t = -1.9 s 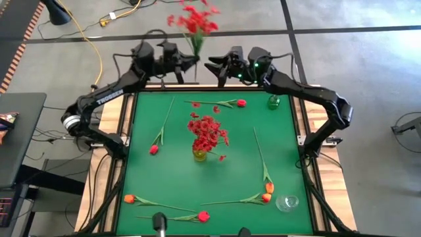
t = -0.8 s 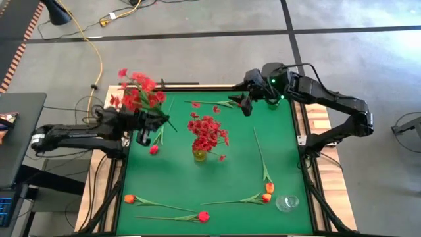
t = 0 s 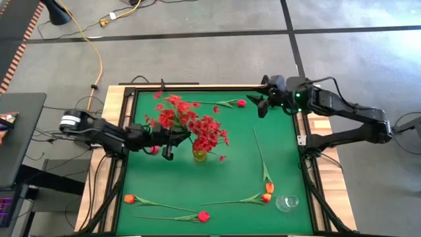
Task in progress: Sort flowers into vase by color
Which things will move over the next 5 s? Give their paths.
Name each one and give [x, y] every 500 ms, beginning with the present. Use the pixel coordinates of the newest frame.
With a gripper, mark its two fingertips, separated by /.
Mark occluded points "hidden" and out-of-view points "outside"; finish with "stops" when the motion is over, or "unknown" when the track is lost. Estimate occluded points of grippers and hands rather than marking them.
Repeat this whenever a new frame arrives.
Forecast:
red flower bunch: [174, 118] [184, 124] [186, 126] [187, 126] [191, 130] [193, 131] [194, 131] stops
robot's left gripper: [191, 134]/[191, 134] [199, 140]/[199, 140] [198, 140]/[198, 140] [198, 138]/[198, 138] [198, 143]/[198, 143] [199, 145]/[199, 145] [199, 144]/[198, 147] [197, 145]/[194, 149] [191, 140]/[189, 145] [179, 126]/[178, 130] [172, 109]/[172, 110]
robot's right gripper: [247, 96]/[252, 89] [249, 98]/[255, 91] [249, 99]/[254, 93] [249, 99]/[254, 93] [249, 98]/[254, 92] [249, 98]/[254, 92] [248, 99]/[254, 93] [248, 101]/[253, 94] [248, 102]/[253, 94] [237, 111]/[240, 101] [214, 115]/[214, 115]

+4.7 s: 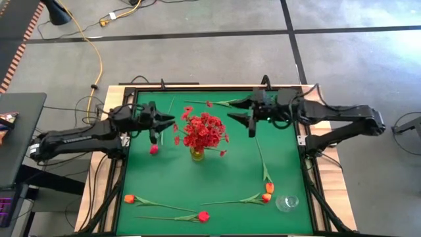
robot's left gripper: [175, 118]/[175, 122] [173, 109]/[173, 109] [174, 112]/[174, 112] [174, 111]/[174, 111] [173, 110]/[173, 110] [172, 113]/[172, 113] [171, 115]/[171, 115] stops
robot's right gripper: [227, 116]/[228, 106] [204, 117]/[204, 117] [193, 129]/[193, 129] [194, 116]/[194, 116] [218, 97]/[218, 97] [237, 92]/[237, 92] [250, 116]/[251, 116] [262, 137]/[262, 136] [268, 152]/[264, 150] [269, 158]/[260, 156] [266, 163]/[258, 162]

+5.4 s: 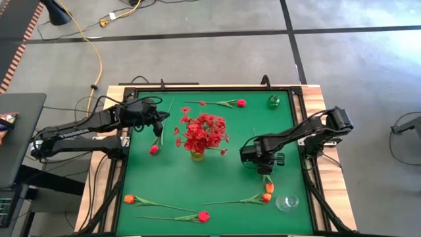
orange tulip: [264, 165] [268, 143] [272, 121] [276, 99] [278, 88] [281, 76] [283, 71] [284, 73] [286, 76] [294, 83] [297, 87]
green glass vase: [274, 102] [274, 102] [274, 102] [274, 102] [274, 102] [274, 102] [276, 106] [282, 114] [287, 121] stops
robot's right gripper: [266, 164]/[261, 163] [262, 164]/[261, 164] [264, 153]/[264, 153] [268, 94]/[268, 94] [282, 72]/[282, 72] [281, 70]/[281, 70] [281, 72]/[281, 72] [281, 77]/[281, 77] [282, 76]/[282, 76] [291, 86]/[291, 86] [295, 88]/[295, 88]

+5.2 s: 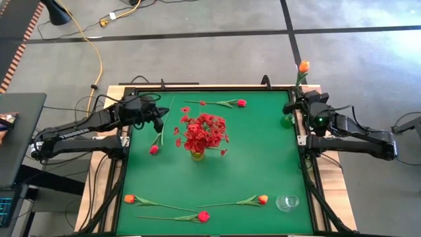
robot's right gripper: [295, 89]/[295, 89] [298, 88]/[298, 88] [297, 91]/[297, 91] [297, 90]/[297, 90] [297, 90]/[297, 90] [296, 90]/[296, 90] [298, 89]/[298, 89] [294, 89]/[294, 89] [292, 93]/[292, 93] [291, 92]/[292, 92] [286, 92]/[287, 92]

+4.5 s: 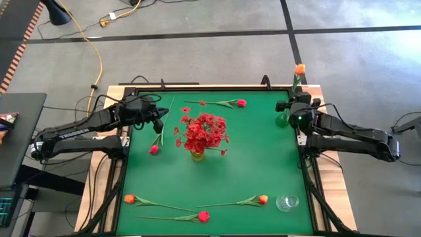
orange tulip: [293, 90] [289, 89] [286, 87] [288, 82] [288, 82] [288, 82] [287, 81] [287, 80] [287, 81] [287, 83] [284, 86]
green glass vase: [283, 120] [283, 118] [283, 117] [284, 115] [284, 114] [284, 113] [283, 110] [281, 107] [281, 107] [282, 108] [284, 110]
robot's right gripper: [291, 92]/[292, 92] [286, 92]/[287, 92] [286, 87]/[287, 87] [288, 83]/[288, 83] [284, 85]/[284, 85] [286, 86]/[286, 86] [286, 81]/[286, 81] [287, 80]/[287, 80] [286, 82]/[287, 82] [286, 84]/[288, 83] [282, 90]/[284, 89]

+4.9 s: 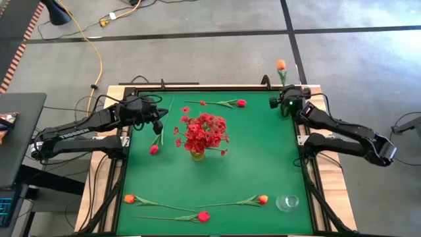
robot's left gripper: [168, 111]/[168, 111] [169, 112]/[169, 112] [169, 112]/[169, 112] [169, 112]/[169, 112] [169, 113]/[169, 113] [170, 115]/[170, 115] [169, 137]/[169, 137] [168, 147]/[168, 147] stops
robot's right gripper: [283, 88]/[285, 88] [279, 91]/[286, 89] [278, 97]/[286, 94] [276, 105]/[284, 101] [271, 116]/[277, 111] [264, 128]/[268, 123] [257, 160]/[256, 151] [246, 194]/[242, 184] [224, 208]/[222, 197] [229, 211]/[228, 203] [235, 206]/[235, 204]

